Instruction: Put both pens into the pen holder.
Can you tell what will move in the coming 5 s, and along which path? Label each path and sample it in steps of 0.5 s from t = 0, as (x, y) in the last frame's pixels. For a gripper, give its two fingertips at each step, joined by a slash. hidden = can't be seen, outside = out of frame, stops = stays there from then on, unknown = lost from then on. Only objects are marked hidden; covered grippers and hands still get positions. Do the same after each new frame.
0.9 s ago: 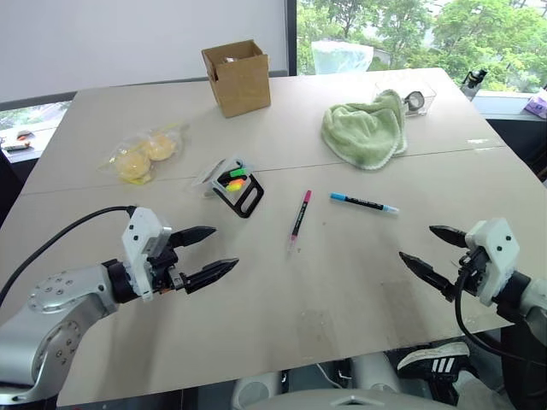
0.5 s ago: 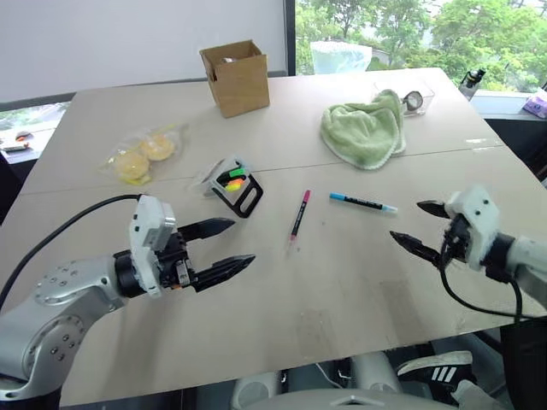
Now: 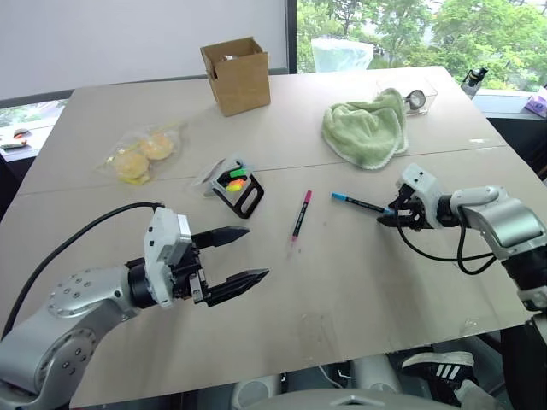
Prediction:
black pen with blue cap: (364, 204) (339, 199) (314, 209) (288, 180) (253, 166) (247, 160) (243, 157) (232, 161) hidden hidden hidden
left gripper: (250, 230)/(269, 271) (290, 209)/(303, 217) (308, 192)/(316, 193) (295, 156)/(301, 160) (274, 142)/(279, 150) (271, 136)/(277, 145) (263, 132)/(269, 140) (254, 139)/(265, 149) (287, 149)/(317, 169) (293, 181)/(319, 195) (296, 205)/(312, 211)
right gripper: (388, 205)/(376, 220) (360, 215)/(354, 222) (335, 231)/(330, 237) (365, 210)/(350, 239) (378, 192)/(361, 234) (378, 186)/(360, 230) (374, 183)/(356, 228) (375, 175)/(356, 222) (380, 173)/(358, 219) (391, 188)/(367, 233) (402, 209)/(377, 254)

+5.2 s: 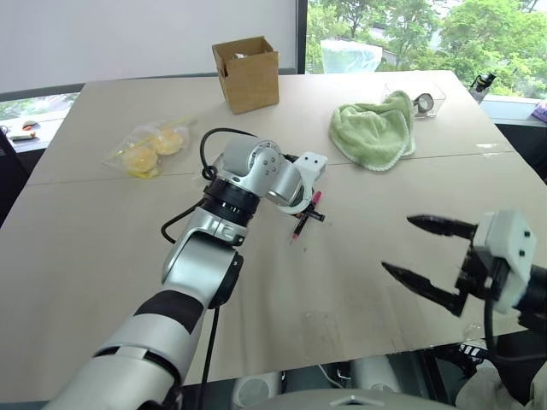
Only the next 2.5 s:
black pen with pink cap: (304, 219) (306, 207) (320, 126) (268, 127) (253, 143) (231, 168)
left gripper: (297, 214)/(309, 217) (304, 202)/(310, 206) (323, 117)/(327, 124) (275, 118)/(278, 126) (265, 128)/(271, 138) (240, 118)/(270, 160)
right gripper: (407, 218)/(381, 262) (422, 216)/(400, 262) (434, 163)/(403, 207) (419, 159)/(393, 199) (412, 163)/(387, 205) (411, 183)/(390, 225)

